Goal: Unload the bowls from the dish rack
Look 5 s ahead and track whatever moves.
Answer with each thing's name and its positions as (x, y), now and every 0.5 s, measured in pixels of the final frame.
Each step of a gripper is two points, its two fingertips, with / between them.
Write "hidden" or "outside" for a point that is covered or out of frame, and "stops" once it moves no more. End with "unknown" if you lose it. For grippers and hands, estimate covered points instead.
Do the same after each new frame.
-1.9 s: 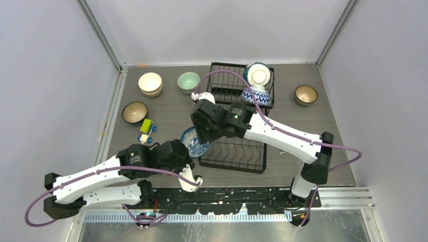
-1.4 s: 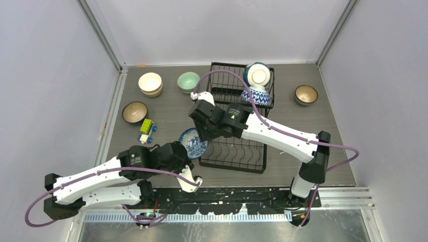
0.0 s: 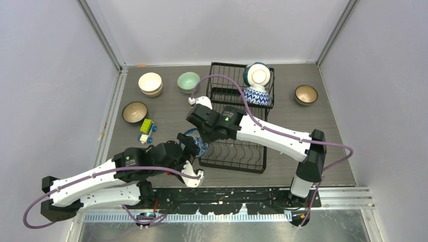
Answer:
blue floral bowl: (195, 143) (213, 146) (240, 141) (280, 106) (297, 98) (298, 110) (301, 116) (303, 113) (310, 111) (311, 115) (309, 117)
robot's left gripper: (192, 139)/(184, 159) (190, 139)/(187, 161) (191, 135)/(197, 159) (186, 138)/(203, 154) (174, 141)/(194, 147) (169, 143)/(190, 146) (165, 143)/(186, 146) (165, 142)/(187, 144) (166, 143)/(187, 146) (167, 146)/(188, 148) (169, 146)/(190, 148)
robot's right gripper: (206, 137)/(207, 137) (217, 140)/(218, 139) (250, 132)/(251, 131) (293, 91)/(295, 91) (320, 114)/(321, 115) (314, 121)/(315, 122) (314, 127)/(315, 128) (313, 124)/(313, 125) (317, 122)/(318, 123) (318, 127)/(318, 128) (314, 129)/(315, 130)

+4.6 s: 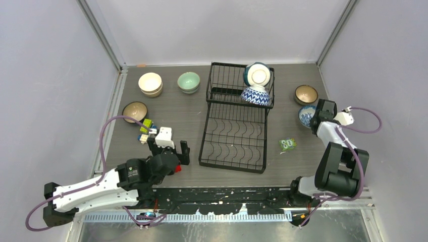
robot's left gripper: (168, 146)/(189, 148) (169, 146)/(190, 148) (169, 146)/(190, 148) (169, 147)/(190, 149) (170, 147)/(191, 149) (174, 137)/(196, 140) (183, 126)/(203, 126) (208, 115)/(226, 113) (235, 110)/(245, 103) (248, 104)/(254, 96) (251, 105)/(256, 97)
robot's right gripper: (317, 127)/(317, 128) (314, 129)/(315, 130) (315, 128)/(315, 129) (314, 124)/(318, 132) (315, 125)/(320, 136) (314, 92)/(323, 108) (286, 92)/(297, 102) (270, 95)/(281, 99) (273, 99)/(284, 103) (276, 103)/(288, 105) (276, 105)/(290, 107)

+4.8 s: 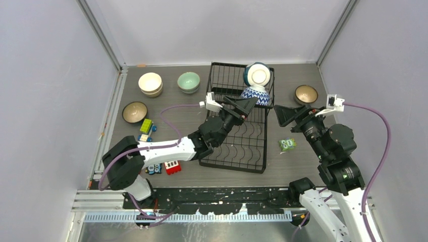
blue zigzag bowl with red interior: (255, 96) (255, 96) (255, 96) (255, 96) (255, 96) (255, 96) (255, 95) (253, 93) (253, 92) (252, 91) (247, 90)
robot's left gripper: (251, 105)/(256, 97) (251, 104)/(256, 96) (253, 100)/(256, 94) (254, 98)/(257, 93) (256, 97)/(258, 93) (257, 96)/(258, 93) (258, 94)/(258, 93) (257, 91)/(257, 91) (257, 92)/(257, 91) (257, 90)/(257, 90) (252, 89)/(253, 89)

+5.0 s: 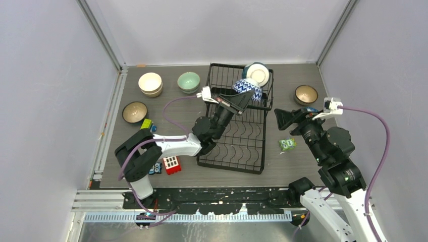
blue zigzag bowl with red interior: (247, 90) (242, 85) (227, 100) (210, 123) (198, 141) (198, 147) (199, 152) (199, 152) (198, 152) (198, 151) (215, 136)
robot's left gripper: (252, 89)/(253, 89) (248, 86)/(248, 86) (226, 109)/(227, 110) (209, 153)/(210, 155) (197, 157)/(197, 158) (193, 162)/(193, 164) (191, 160)/(190, 161) (191, 160)/(190, 161) (190, 159)/(189, 161) (190, 159)/(189, 160) (201, 143)/(192, 164)
robot's right gripper: (276, 109)/(292, 110) (276, 104)/(292, 104) (269, 98)/(283, 96) (240, 86)/(256, 84) (226, 120)/(244, 112) (211, 133)/(227, 123) (204, 138)/(220, 128) (203, 143)/(216, 134) (206, 145)/(214, 140) (208, 143)/(210, 142) (209, 142)/(210, 141)

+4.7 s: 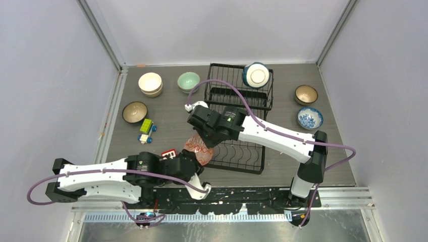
blue zigzag bowl with red interior: (199, 150) (224, 128) (249, 106) (274, 84) (307, 104) (313, 130) (311, 140) (312, 145) (314, 146) stops
robot's left gripper: (194, 154)/(190, 161) (200, 143)/(192, 164) (191, 128)/(198, 156) (197, 137)/(209, 160) (178, 138)/(199, 148) (173, 149)/(191, 153) (176, 153)/(196, 157) (176, 154)/(196, 156) (173, 153)/(193, 155) (172, 152)/(192, 154) (173, 148)/(193, 151)
robot's right gripper: (209, 143)/(210, 142) (209, 141)/(210, 140) (225, 128)/(227, 127) (290, 82)/(293, 82) (329, 108)/(331, 109) (324, 144)/(325, 146) (318, 152)/(318, 154) (317, 159)/(317, 161) (319, 156)/(319, 161) (317, 146)/(320, 164) (316, 128)/(324, 148)

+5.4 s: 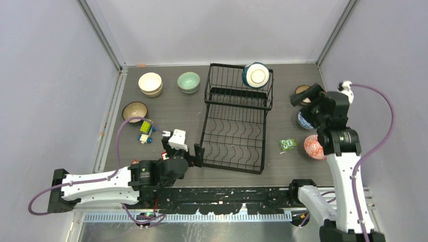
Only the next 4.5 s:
black wire dish rack: (235, 118) (235, 118) (236, 118) (236, 116) (236, 115) (237, 113) (237, 113) (237, 113) (239, 113) (242, 111)
teal and white bowl: (256, 75) (256, 75) (256, 75) (257, 74) (258, 73) (259, 72) (259, 72) (259, 72) (262, 73) (265, 71)
robot's left gripper: (183, 143)/(203, 147) (186, 152)/(206, 153) (193, 155)/(200, 155) (195, 150)/(198, 150) (197, 145)/(198, 145) (197, 140)/(203, 140) (194, 144)/(205, 143) (192, 152)/(203, 151) (196, 151)/(206, 150) (198, 146)/(206, 145)
robot's right gripper: (292, 97)/(305, 111) (278, 75)/(290, 87) (276, 76)/(288, 88) (280, 68)/(291, 81) (283, 62)/(294, 76) (282, 56)/(293, 69) (280, 59)/(288, 69) (274, 65)/(281, 72) (278, 71)/(282, 75) (284, 80)/(288, 84)

